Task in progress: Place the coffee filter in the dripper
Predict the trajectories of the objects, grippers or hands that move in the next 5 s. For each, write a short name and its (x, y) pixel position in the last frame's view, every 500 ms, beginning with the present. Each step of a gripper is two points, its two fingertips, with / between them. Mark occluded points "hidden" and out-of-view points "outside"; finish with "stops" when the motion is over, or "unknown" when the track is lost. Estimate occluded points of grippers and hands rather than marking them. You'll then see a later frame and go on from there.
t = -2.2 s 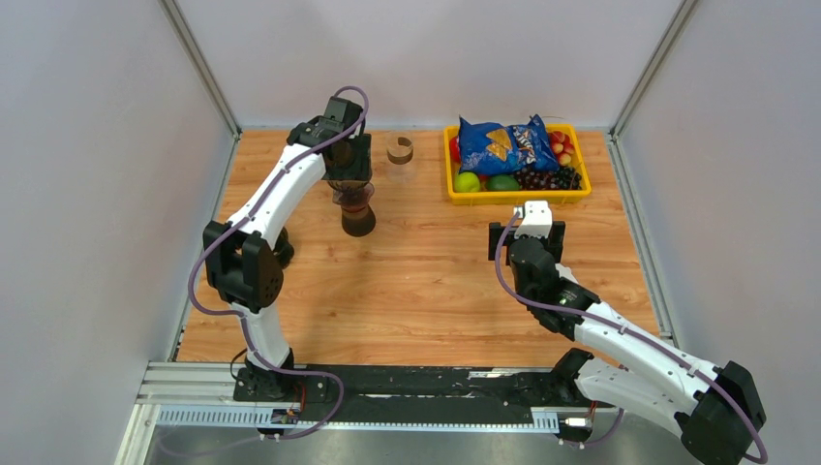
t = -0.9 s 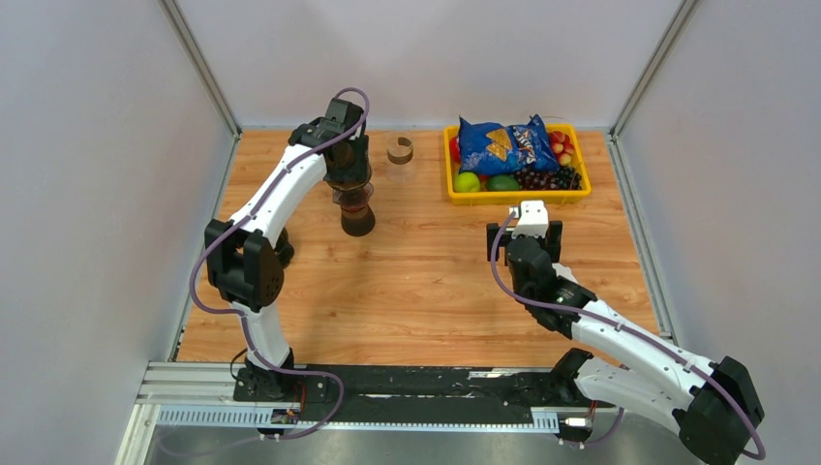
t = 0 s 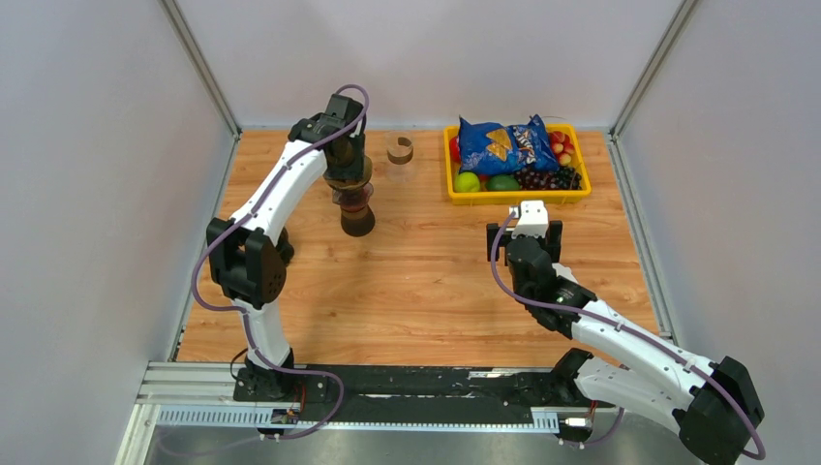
dark green glass dripper: (272, 245) (272, 245) (272, 245) (272, 245) (272, 245) (272, 245) (271, 245) (267, 240) (280, 199) (338, 170) (407, 227)
robot's left gripper: (344, 179)/(358, 179) (344, 176)/(358, 176) (327, 150)/(360, 149) (298, 176)/(337, 172) (260, 238)/(294, 217) (258, 242)/(286, 219) (264, 236)/(283, 222) (266, 228)/(267, 227) (256, 192)/(256, 192) (383, 151)/(384, 152) (404, 247)/(404, 248)
robot's right gripper: (499, 234)/(540, 232) (499, 234)/(540, 232) (499, 234)/(541, 232) (501, 231)/(543, 231) (502, 230)/(545, 229) (499, 231)/(542, 230) (498, 232)/(540, 231) (498, 232)/(540, 231) (496, 232)/(537, 231) (485, 223)/(526, 220) (461, 257)/(488, 228)

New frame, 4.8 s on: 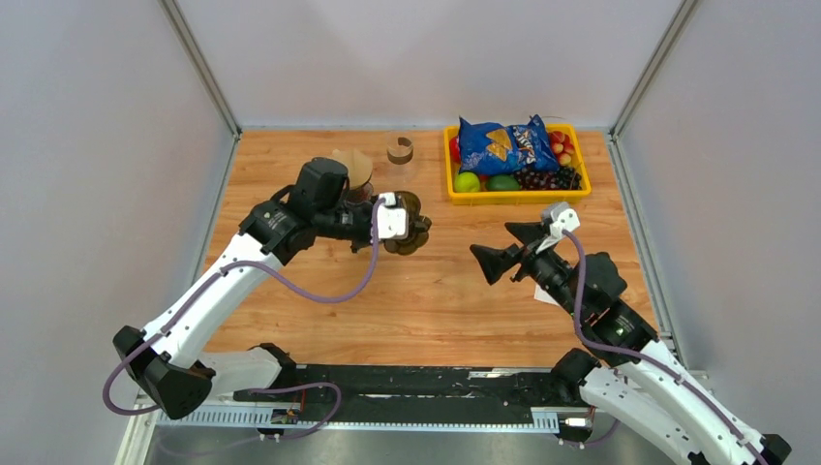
dark green glass dripper: (404, 222) (412, 234) (415, 237) (418, 238) (424, 227) (438, 193) (436, 147) (411, 116) (394, 112) (395, 121) (395, 122)
robot's left gripper: (402, 235)/(402, 235) (410, 249)/(410, 250) (415, 248)/(415, 249) (418, 250)/(418, 250) (425, 236)/(422, 251) (418, 199)/(426, 245) (320, 196)/(359, 201) (266, 234)/(299, 215) (261, 238)/(293, 218) stops
robot's right gripper: (471, 245)/(504, 224) (434, 242)/(454, 219) (426, 237)/(440, 224) (434, 240)/(439, 236) (441, 236)/(443, 235) (454, 215)/(457, 214) (453, 159)/(456, 158) (420, 126)/(423, 125) (407, 123)/(409, 122) (409, 131)/(411, 131) (409, 131)/(411, 130)

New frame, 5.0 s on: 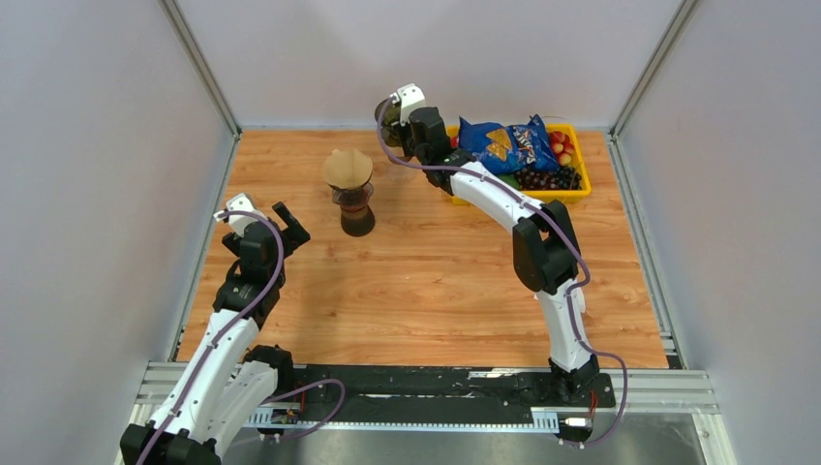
white paper coffee filter: (559, 285) (559, 285) (559, 285) (559, 285) (559, 285) (559, 285) (559, 285) (558, 285) (553, 285) (533, 291) (517, 300)
robot's left gripper: (262, 240)/(293, 220) (262, 240)/(294, 220) (263, 240)/(294, 220) (264, 240)/(296, 220) (264, 239)/(296, 220) (272, 237)/(304, 220) (283, 236)/(314, 220) stops
robot's right gripper: (409, 131)/(411, 130) (409, 131)/(411, 130) (411, 134)/(415, 132) (403, 138)/(423, 130) (410, 125)/(448, 113) (490, 177)/(532, 179) (566, 244)/(600, 266) (560, 270)/(587, 287) (560, 270)/(575, 279) (554, 269)/(558, 272) (493, 269)/(503, 272)

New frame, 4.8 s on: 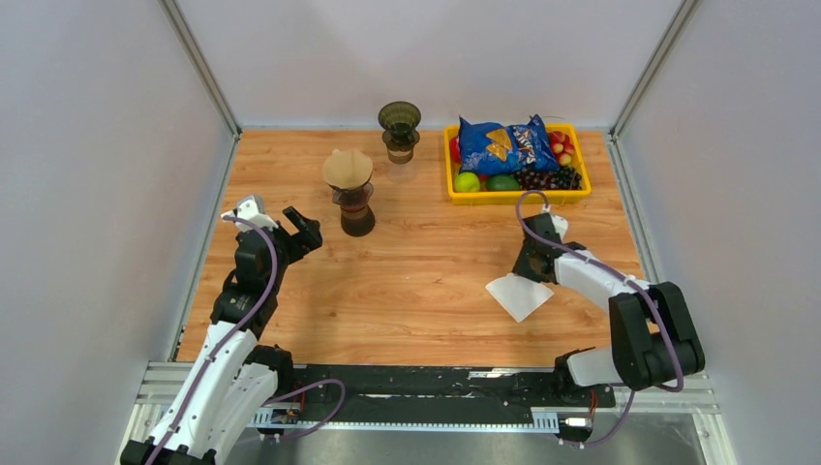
white paper coffee filter: (520, 295) (517, 301) (517, 301) (514, 299) (506, 278) (493, 242) (483, 225) (466, 228) (458, 232) (457, 234) (448, 238)
robot's left gripper: (284, 236)/(315, 221) (283, 236)/(314, 220) (283, 236)/(313, 220) (283, 236)/(313, 220) (283, 235)/(313, 220) (279, 233)/(308, 220) (346, 229)/(369, 236) (426, 240)/(451, 251) (445, 232)/(459, 238) (455, 242)/(458, 243) (451, 251)/(451, 251)
robot's right gripper: (517, 270)/(523, 272) (506, 260)/(525, 266) (521, 284)/(545, 293) (523, 289)/(533, 293) (513, 274)/(515, 275) (503, 238)/(504, 239) (496, 220)/(497, 222) (477, 222)/(477, 223) (466, 232)/(466, 234) (465, 231)/(466, 233) (464, 228)/(475, 244)

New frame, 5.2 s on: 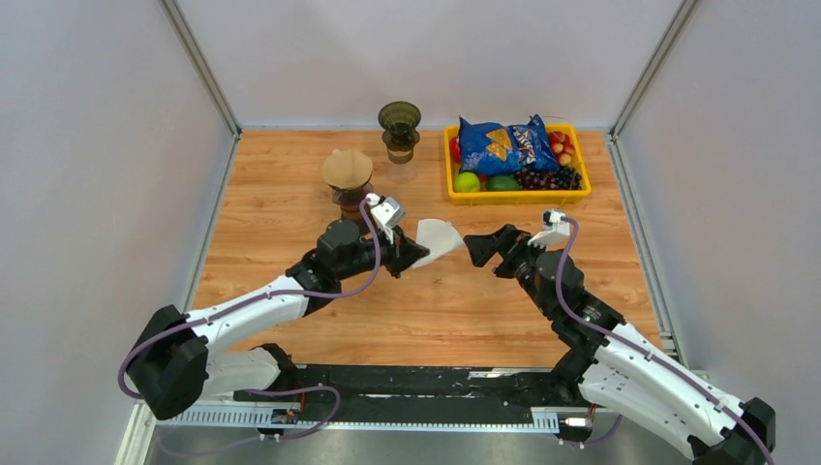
white paper coffee filter: (435, 241) (424, 274) (422, 276) stops
robot's left gripper: (429, 251)/(429, 251) (414, 282)/(414, 282) stops
robot's right gripper: (466, 237)/(495, 243) (455, 264)/(487, 245) (455, 271)/(487, 255) (446, 284)/(475, 265) (453, 279)/(485, 263) (450, 280)/(481, 264) (447, 283)/(476, 266) (451, 277)/(482, 261) (446, 282)/(476, 265) (450, 276)/(482, 261) (444, 282)/(473, 265)

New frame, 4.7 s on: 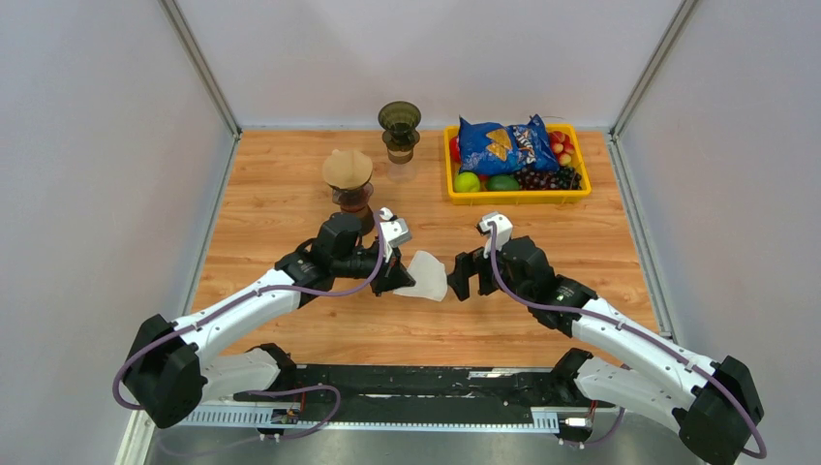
robot's left gripper: (415, 283)/(415, 283) (416, 285)/(416, 285) (420, 287)/(420, 287) (421, 286)/(421, 286) (422, 286)/(422, 286) (422, 286)/(422, 286) (422, 286)/(422, 286) (423, 293)/(423, 293) (421, 288)/(425, 311) (427, 269)/(435, 289) (434, 273)/(434, 279)
robot's right gripper: (446, 279)/(477, 263) (437, 286)/(464, 268) (419, 294)/(440, 273) (421, 289)/(424, 285) (423, 282)/(438, 268) (463, 258)/(498, 246) (447, 289)/(473, 268) (440, 298)/(455, 278) (437, 287)/(437, 287) (435, 274)/(435, 274) (434, 272)/(434, 272)

